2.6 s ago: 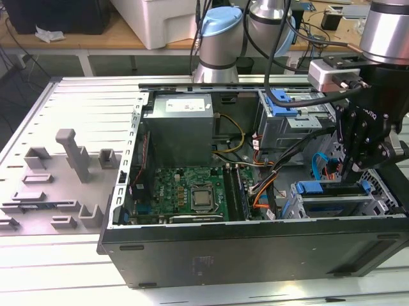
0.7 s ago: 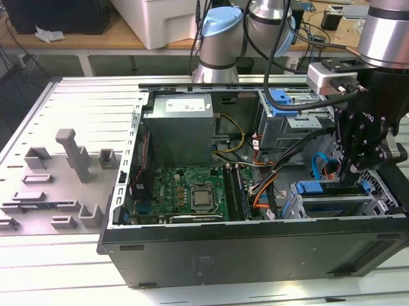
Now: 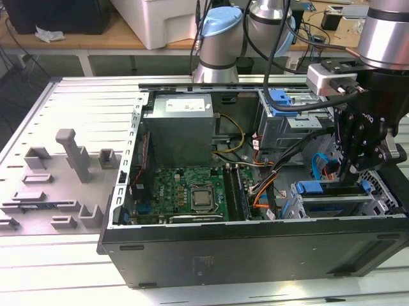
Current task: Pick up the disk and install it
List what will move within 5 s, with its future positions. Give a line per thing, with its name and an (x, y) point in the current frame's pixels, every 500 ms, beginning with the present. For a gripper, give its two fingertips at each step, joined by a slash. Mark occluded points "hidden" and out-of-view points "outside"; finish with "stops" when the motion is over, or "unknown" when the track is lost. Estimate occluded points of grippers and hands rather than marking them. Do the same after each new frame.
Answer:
gripper: (348, 175)/(350, 178) (347, 175)/(350, 178) (346, 177)/(348, 180) (346, 177)/(348, 180) (346, 177)/(348, 180) (346, 177)/(348, 181) (343, 171)/(353, 185) (343, 171)/(353, 185) (343, 170)/(354, 184) (346, 166)/(357, 180) (351, 158)/(362, 172)

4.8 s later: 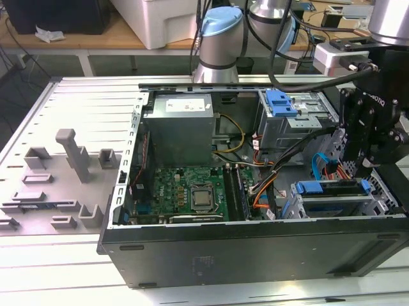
gripper: (351, 158)/(362, 172) (351, 158)/(362, 172) (351, 157)/(363, 171) (351, 157)/(363, 171) (350, 155)/(362, 169) (346, 151)/(357, 164) (342, 151)/(353, 164) (340, 151)/(351, 164) (334, 150)/(346, 163) (333, 151)/(343, 163) (330, 151)/(340, 163)

